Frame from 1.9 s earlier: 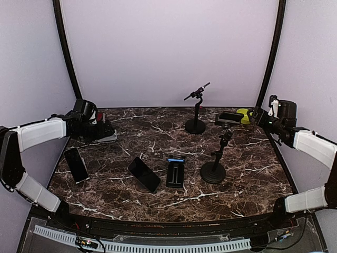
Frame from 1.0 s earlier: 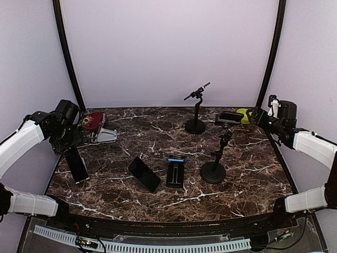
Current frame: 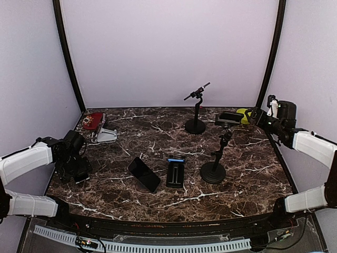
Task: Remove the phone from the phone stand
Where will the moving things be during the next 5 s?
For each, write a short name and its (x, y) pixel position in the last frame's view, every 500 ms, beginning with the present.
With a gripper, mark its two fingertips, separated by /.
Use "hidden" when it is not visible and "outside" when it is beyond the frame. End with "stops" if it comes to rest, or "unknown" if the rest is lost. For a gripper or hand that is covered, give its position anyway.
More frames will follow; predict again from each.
black smartphone: (76, 164) (76, 164) (76, 164) (76, 164) (76, 164) (76, 164) (76, 164) (76, 164) (76, 164) (76, 163) (78, 154)
robot's left gripper: (70, 180)/(88, 171) (74, 183)/(91, 175) (74, 185)/(90, 177) (75, 185)/(90, 177) (74, 182)/(91, 174) (71, 180)/(89, 172) (72, 174)/(90, 166) (66, 169)/(84, 161) (70, 168)/(85, 162) (70, 167)/(84, 161) (68, 157)/(82, 151)

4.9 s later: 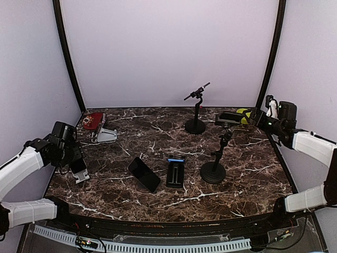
black smartphone: (75, 157) (93, 137) (110, 118) (135, 104) (154, 107) (167, 107) (167, 105) (168, 103) (181, 90) (219, 72) (249, 87)
robot's left gripper: (68, 158)/(82, 152) (76, 135)/(92, 130) (94, 115)/(110, 112) (129, 102)/(146, 106) (147, 100)/(163, 109) (159, 99)/(176, 110) (162, 98)/(179, 110) (161, 96)/(178, 108) (161, 96)/(183, 111) (158, 100)/(180, 115) (157, 102)/(179, 116)
robot's right gripper: (244, 112)/(256, 120) (247, 100)/(260, 107) (247, 83)/(260, 88) (242, 67)/(254, 72) (214, 73)/(224, 75) (183, 87)/(195, 88) (175, 93)/(181, 92) (176, 91)/(177, 91) (185, 83)/(186, 83) (233, 61)/(234, 62) (262, 82)/(263, 83)

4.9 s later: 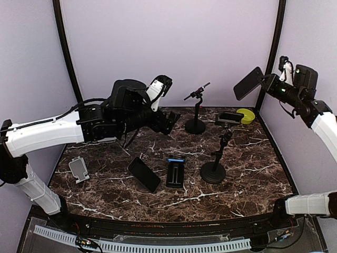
black smartphone: (249, 83) (250, 114) (244, 130) (237, 134) (233, 136) (231, 138) stops
robot's left gripper: (157, 102)/(180, 116) (148, 103)/(170, 114) (137, 109)/(159, 116) (135, 111)/(156, 117) (130, 112)/(152, 116) (105, 122)/(125, 119) (87, 133)/(106, 125) (70, 149)/(89, 138) (66, 165)/(84, 154) (68, 172)/(85, 162) (73, 172)/(88, 164)
robot's right gripper: (259, 78)/(260, 79) (265, 114)/(266, 115) (255, 128)/(256, 129) (247, 131)/(248, 132) (241, 133)/(242, 134) (240, 134)/(242, 139) (238, 131)/(245, 143) (240, 132)/(248, 145) (241, 135)/(251, 149) (245, 121)/(255, 134) (244, 113)/(255, 124)

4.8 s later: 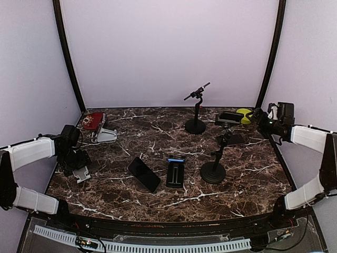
white folding phone stand: (79, 169) (82, 159) (85, 149) (96, 138) (109, 128) (122, 122) (139, 136) (145, 141) (147, 143) stops
robot's left gripper: (73, 172)/(89, 164) (75, 171)/(87, 164) (76, 154)/(89, 149) (87, 133)/(100, 133) (99, 116)/(109, 117) (113, 120)/(121, 122) (133, 134)/(140, 139) (142, 138)/(149, 144) (143, 139)/(150, 145) stops
robot's right gripper: (246, 115)/(257, 128) (238, 106)/(249, 115) (238, 100)/(248, 107) (230, 85)/(241, 86) (211, 84)/(223, 75) (180, 112)/(190, 92) (161, 124)/(165, 108) (156, 134)/(157, 122) (156, 138)/(156, 127) stops

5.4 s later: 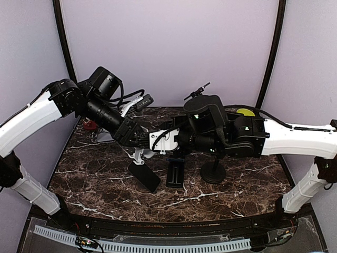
white folding phone stand: (146, 144) (146, 145) (148, 133) (148, 109) (154, 96) (162, 93) (171, 82) (202, 69) (247, 77) (264, 106) (262, 121)
robot's left gripper: (144, 140)/(150, 146) (144, 140)/(150, 146) (144, 130)/(151, 138) (138, 108)/(148, 117) (143, 92)/(154, 101) (150, 90)/(161, 102) (150, 82)/(167, 99) (149, 84)/(166, 99) stops
robot's right gripper: (158, 137)/(158, 127) (163, 137)/(163, 127) (167, 130)/(174, 109) (182, 89)/(196, 85) (168, 88)/(179, 88) (172, 81)/(175, 82) (177, 78)/(178, 78) (215, 54)/(216, 54) (260, 69)/(260, 70) (274, 105)/(275, 105) (271, 118)/(272, 119)

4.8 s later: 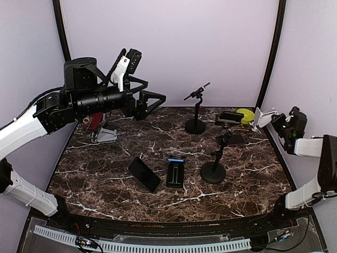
black smartphone: (231, 140) (231, 140) (231, 140) (230, 140) (227, 141) (224, 142) (223, 142) stops
white folding phone stand: (264, 119) (259, 125) (256, 129) (255, 130) (251, 132) (247, 133) (246, 135) (247, 137) (247, 137) (247, 137) hidden
robot's left gripper: (148, 85)/(165, 99) (149, 87)/(166, 101) (149, 87)/(166, 101) (148, 88)/(165, 101) (148, 88)/(165, 101) (149, 88)/(165, 102) (148, 88)/(165, 102) (148, 91)/(165, 105) (143, 93)/(161, 104) (139, 93)/(157, 102) (138, 95)/(156, 104)
robot's right gripper: (273, 116)/(273, 116) (268, 125)/(268, 126) (266, 128)/(266, 129) (264, 129)/(264, 130) (257, 130)/(257, 130) (255, 130)/(256, 132) (255, 135)/(257, 140) (260, 132)/(263, 141) (242, 132)/(245, 138) (226, 141)/(229, 145) (215, 143)/(218, 147)

